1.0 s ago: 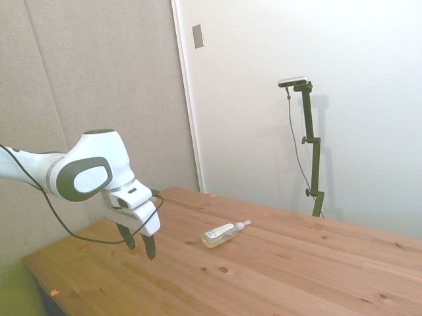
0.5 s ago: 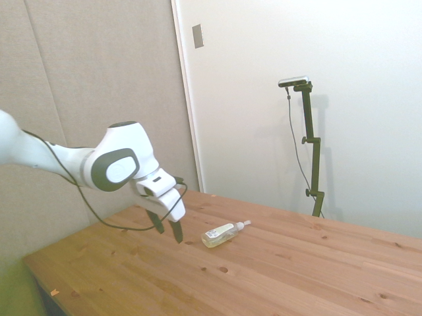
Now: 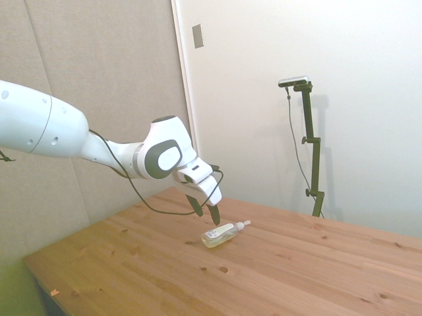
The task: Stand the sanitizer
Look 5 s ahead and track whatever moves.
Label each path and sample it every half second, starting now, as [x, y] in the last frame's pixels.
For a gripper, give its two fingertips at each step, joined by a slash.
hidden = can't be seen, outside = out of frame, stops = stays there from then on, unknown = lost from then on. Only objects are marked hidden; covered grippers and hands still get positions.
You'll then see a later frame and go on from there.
clear sanitizer pump bottle: [223, 234] [223, 234] [223, 234] [223, 234] [223, 234] [225, 235] [226, 236] [226, 223] [229, 208] [228, 201] [226, 206]
gripper: [217, 221]/[203, 213] [243, 222]/[230, 213] [251, 225]/[238, 217] [252, 227]/[240, 218] [251, 228]/[241, 220] [250, 228]/[245, 224] [249, 227]/[248, 226] [247, 207]/[247, 206] [238, 186]/[238, 186] [232, 178]/[232, 178] [228, 184]/[228, 183]

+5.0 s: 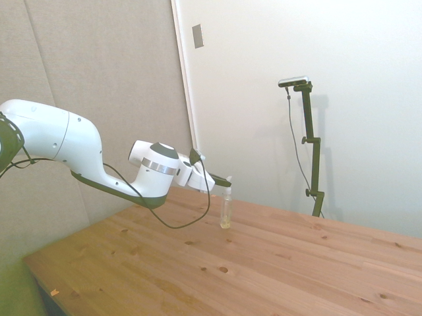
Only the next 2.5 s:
gripper: [228, 184]/[228, 183] [227, 185]/[227, 185] [226, 187]/[225, 186] [222, 191]/[218, 186] [208, 202]/[200, 194] [194, 216]/[180, 210]

